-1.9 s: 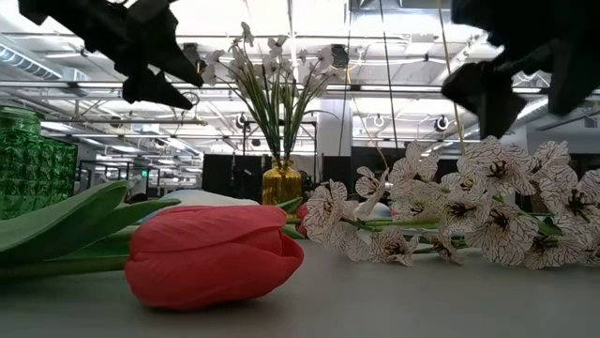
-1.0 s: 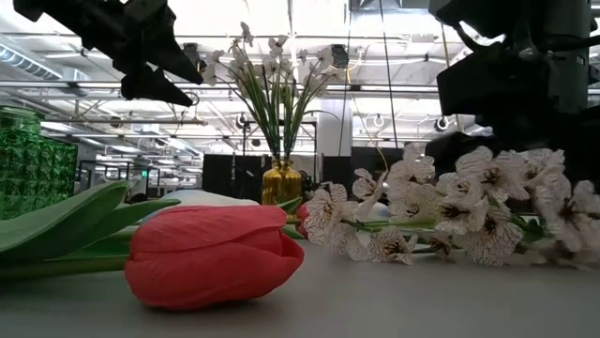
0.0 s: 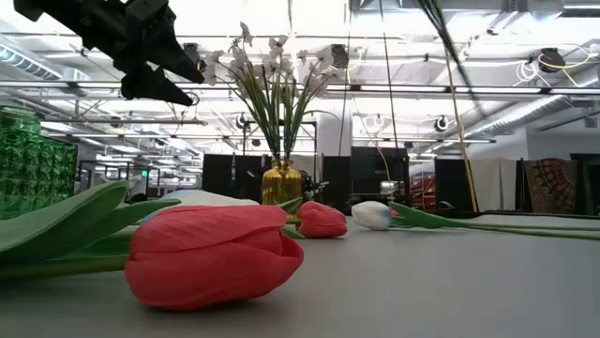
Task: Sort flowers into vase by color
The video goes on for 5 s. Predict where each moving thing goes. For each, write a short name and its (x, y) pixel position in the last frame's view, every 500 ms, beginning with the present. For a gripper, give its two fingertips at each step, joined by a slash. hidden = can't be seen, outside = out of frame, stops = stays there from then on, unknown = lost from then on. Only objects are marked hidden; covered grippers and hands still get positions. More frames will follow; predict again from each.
white blossom bunch: (442, 28) (348, 14) (319, 28) (314, 42) (312, 52) (308, 67) (304, 88) (318, 97) (328, 98) (336, 98) (337, 98)
robot's left gripper: (192, 101)/(200, 79) (194, 98)/(202, 76) (190, 103)/(197, 81) (187, 105)/(192, 84) (188, 103)/(193, 82) (188, 104)/(193, 82) (188, 104)/(193, 83) (187, 104)/(193, 83) (188, 108)/(194, 87) (190, 134)/(198, 122) (201, 173)/(215, 171)
robot's right gripper: outside outside outside (318, 39)/(318, 39) (310, 48)/(310, 48) (303, 69)/(303, 69) (296, 84)/(304, 92) (308, 104)/(319, 114) (347, 93)/(355, 108) (427, 90)/(426, 106) (435, 81)/(433, 96)

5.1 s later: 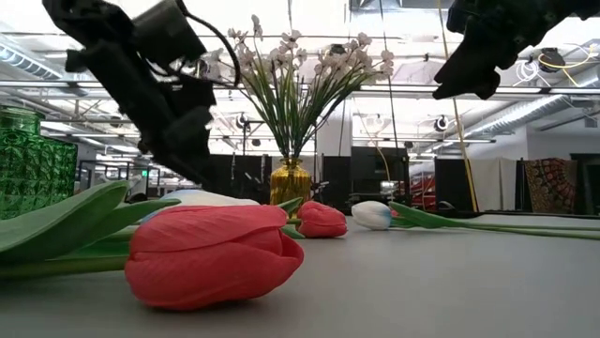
white and blue tulip: (164, 207) (165, 204) (167, 201) (161, 204) (159, 205) (159, 204) (158, 204) (129, 184) (84, 142) (68, 59) (152, 27)
robot's left gripper: (200, 181)/(215, 181) (194, 205)/(212, 213) (163, 197)/(171, 204) (156, 176)/(163, 180) (175, 189)/(187, 194) (171, 212)/(187, 219) (170, 222)/(176, 224) (132, 192)/(133, 193) (69, 161)/(69, 160) (88, 58)/(88, 57) (176, 19)/(175, 15)
robot's right gripper: (434, 81)/(433, 97) (431, 77)/(429, 93) (431, 77)/(429, 93) (431, 77)/(429, 93) (431, 77)/(429, 93) (431, 77)/(429, 93) (431, 77)/(429, 93) (430, 76)/(428, 92) (426, 45)/(421, 66) outside outside

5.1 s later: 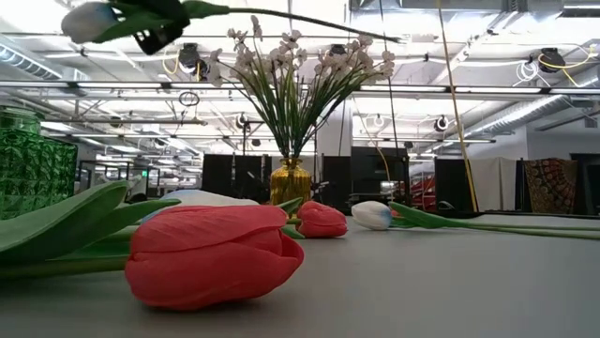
white and blue tulip: (169, 21) (169, 36) (178, 26) (188, 23) (200, 8) hidden hidden hidden (416, 33) (411, 38) (385, 42)
robot's left gripper: (182, 23)/(180, 19) (178, 39)/(176, 35) (188, 29)/(185, 24) (211, 42)/(205, 26) (223, 8)/outside outside outside outside outside outside outside
robot's right gripper: outside (246, 19)/(252, 23) (248, 34)/(250, 36) (260, 48)/(260, 48) (326, 26)/(326, 26) outside outside outside outside outside outside

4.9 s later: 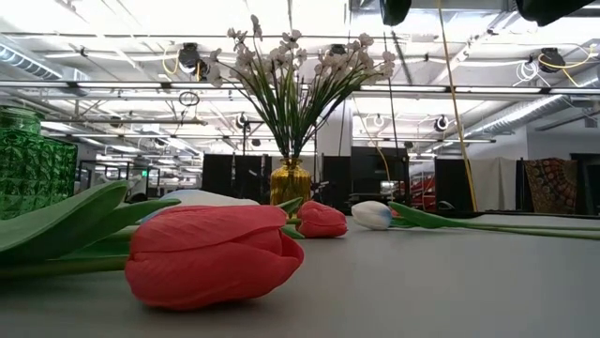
white and blue tulip: (398, 47) (331, 23) (267, 30) (262, 36) hidden hidden (27, 46) (17, 61) (26, 71) (13, 74) (5, 79)
robot's right gripper: outside outside outside outside/(428, 16) (433, 17)/(424, 38) (433, 16)/(423, 38) (432, 18)/(423, 38) (432, 17)/(423, 39) (428, 24)/(421, 45) (438, 87)/(429, 99) (448, 142)/(439, 146)

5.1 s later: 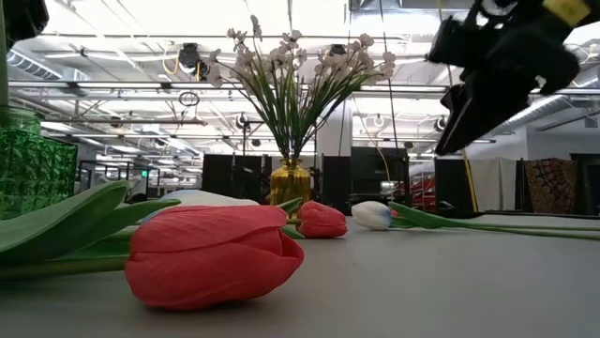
white and blue tulip: (4, 80) (3, 89) (3, 103) (4, 115) stops
white and blue tulip: (431, 220) (431, 220) (428, 219) (421, 216) (388, 150) (366, 68) (344, 33) (330, 20) (329, 22) (330, 24) (310, 20)
robot's right gripper: (446, 152)/(437, 155) (452, 217)/(444, 212) (449, 231)/(447, 229) (440, 228)/(440, 228) (389, 166)/(389, 166) outside outside outside outside outside outside

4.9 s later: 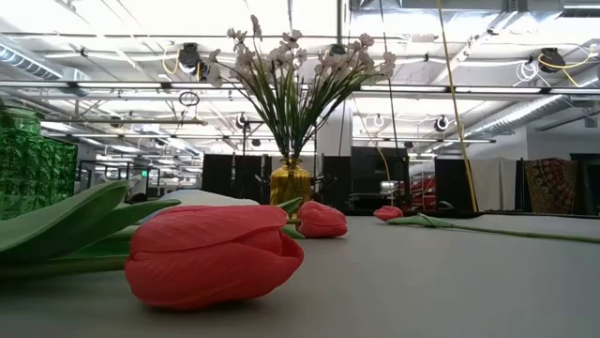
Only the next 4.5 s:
white and blue tulip: (339, 23) (191, 8) (136, 28) (80, 47) (65, 54) (76, 54) (82, 54) stops
robot's right gripper: outside outside outside outside outside outside outside (324, 4)/(315, 43) (221, 115)/(225, 141) (204, 170)/(210, 191)

